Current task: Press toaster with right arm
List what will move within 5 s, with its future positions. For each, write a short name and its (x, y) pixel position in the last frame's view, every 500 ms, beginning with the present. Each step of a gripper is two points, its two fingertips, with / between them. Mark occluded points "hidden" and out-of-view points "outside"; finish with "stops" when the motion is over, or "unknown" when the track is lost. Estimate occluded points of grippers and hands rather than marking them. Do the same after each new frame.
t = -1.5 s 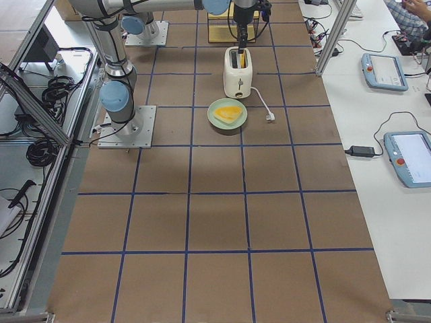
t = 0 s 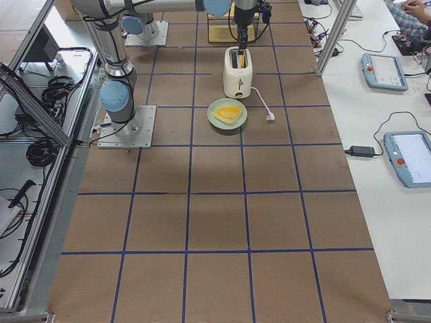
black two-finger gripper: (242, 55)/(242, 53) (242, 55)/(242, 53) (243, 55)/(242, 54) (245, 57)/(244, 55) (247, 58)/(246, 58) (249, 62)/(247, 61) (248, 67)/(247, 67) (247, 74)/(245, 74) (246, 78)/(244, 78) (244, 82)/(242, 82) (242, 86)/(240, 86)

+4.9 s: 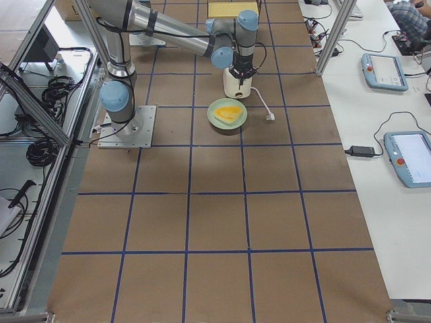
black two-finger gripper: (242, 85)/(240, 85) (242, 88)/(240, 88) (242, 91)/(240, 91) (242, 95)/(240, 95) (242, 95)/(240, 95) (245, 88)/(243, 88) (243, 79)/(241, 78) (238, 69)/(237, 68) (234, 60)/(234, 58) stops

